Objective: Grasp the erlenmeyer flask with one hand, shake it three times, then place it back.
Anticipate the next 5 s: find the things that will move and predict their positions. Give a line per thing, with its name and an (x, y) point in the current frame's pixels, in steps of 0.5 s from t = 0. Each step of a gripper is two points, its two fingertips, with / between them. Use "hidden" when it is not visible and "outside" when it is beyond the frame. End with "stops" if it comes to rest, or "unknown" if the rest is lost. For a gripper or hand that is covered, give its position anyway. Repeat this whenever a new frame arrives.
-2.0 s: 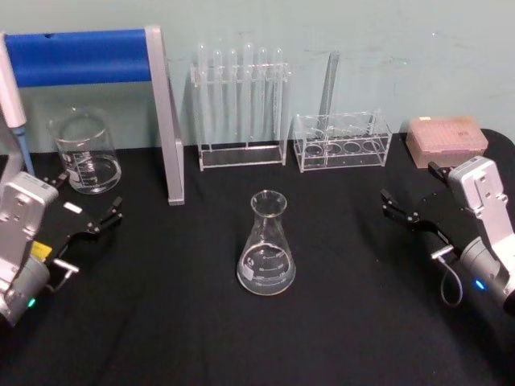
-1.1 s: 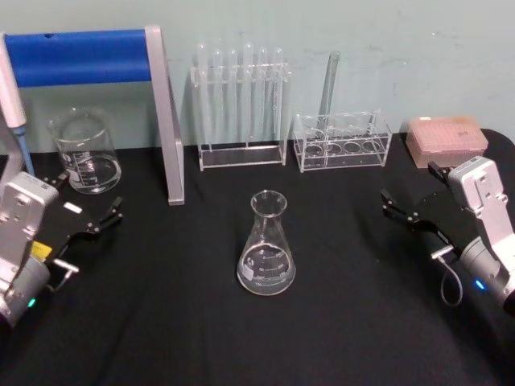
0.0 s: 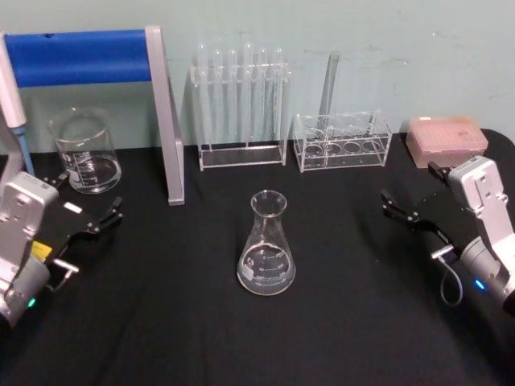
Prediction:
robot's right gripper: (387, 192)/(432, 166) (374, 201)/(418, 176) (337, 226)/(376, 198) (290, 252)/(325, 219) (269, 248)/(303, 214) (253, 238)/(287, 204) (247, 227)/(282, 195) (244, 227)/(278, 194) (243, 228)/(277, 195) (246, 224)/(274, 197) (252, 218)/(268, 203)

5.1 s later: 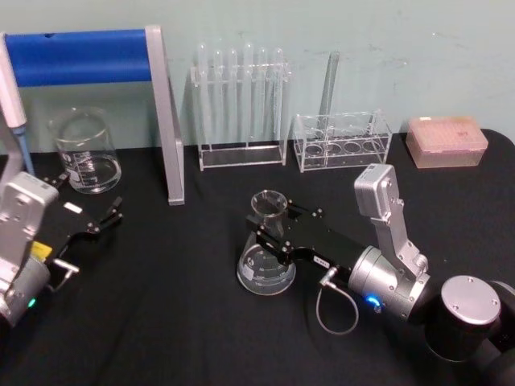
glass erlenmeyer flask: (266, 246) (277, 220) (286, 199) (284, 199) (274, 207) (240, 230) (200, 268) (213, 257) (261, 219) (294, 198) (312, 190)
robot's right gripper: (252, 218)/(268, 202) (263, 192)/(280, 177) (275, 165)/(293, 151) (273, 166)/(292, 152) (265, 174)/(283, 159) (223, 200)/(240, 182) (178, 241)/(193, 217) (186, 234)/(201, 212) (244, 187)/(261, 171) (315, 151)/(334, 139) (354, 141)/(374, 132)

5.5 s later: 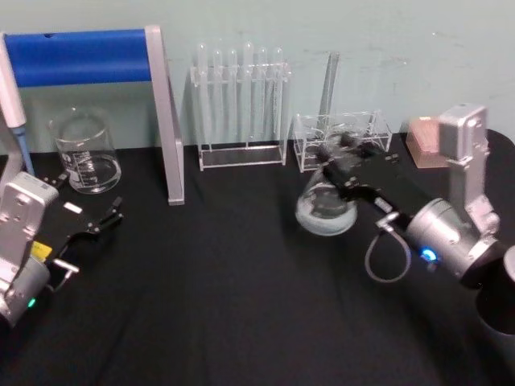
glass erlenmeyer flask: (329, 183) (257, 219) (215, 254) (250, 232) (286, 210) (321, 187) (336, 185) (297, 203) (238, 238) (216, 256) (247, 232)
robot's right gripper: (320, 150)/(339, 140) (242, 186)/(259, 171) (195, 225)/(211, 204) (194, 226)/(210, 206) (254, 179)/(272, 164) (312, 154)/(331, 142) (333, 149)/(353, 139) (283, 170)/(301, 157) (218, 208)/(234, 190) (187, 233)/(202, 213) (222, 206)/(239, 189)

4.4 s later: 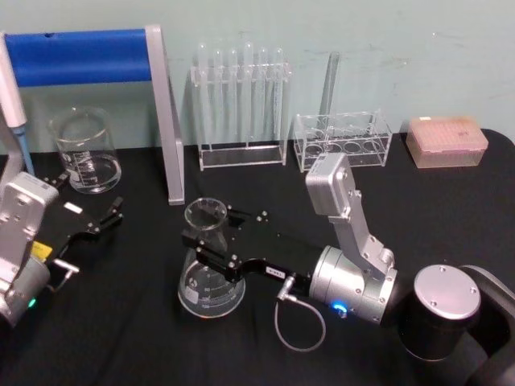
glass erlenmeyer flask: (210, 261) (241, 237) (274, 216) (308, 199) (343, 182) (305, 191) (284, 196) (280, 198) (275, 207) (269, 221) (265, 233)
robot's right gripper: (188, 232)/(204, 212) (213, 213)/(229, 195) (271, 174)/(289, 161) (325, 150)/(344, 139) (331, 148)/(351, 138) (295, 157)/(313, 145) (270, 164)/(288, 151) (268, 165)/(286, 151) (263, 174)/(281, 161) (256, 191)/(273, 177) (252, 203)/(269, 189)

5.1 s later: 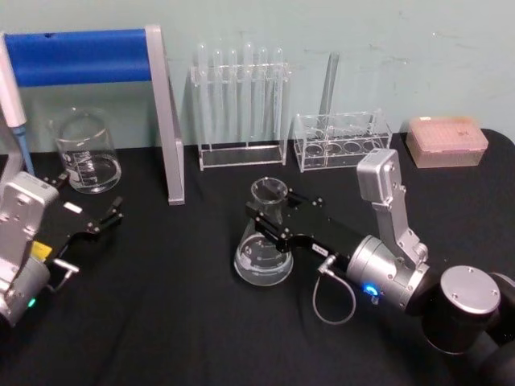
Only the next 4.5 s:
glass erlenmeyer flask: (265, 235) (263, 240) (262, 244) stops
robot's right gripper: (252, 205)/(268, 191) (250, 212)/(266, 198) (250, 213)/(266, 199) (243, 218)/(272, 193) (241, 221)/(276, 191) (250, 234)/(284, 200) (284, 244)/(316, 206) (332, 192)/(374, 169) (344, 177)/(391, 162) (346, 183)/(392, 167)

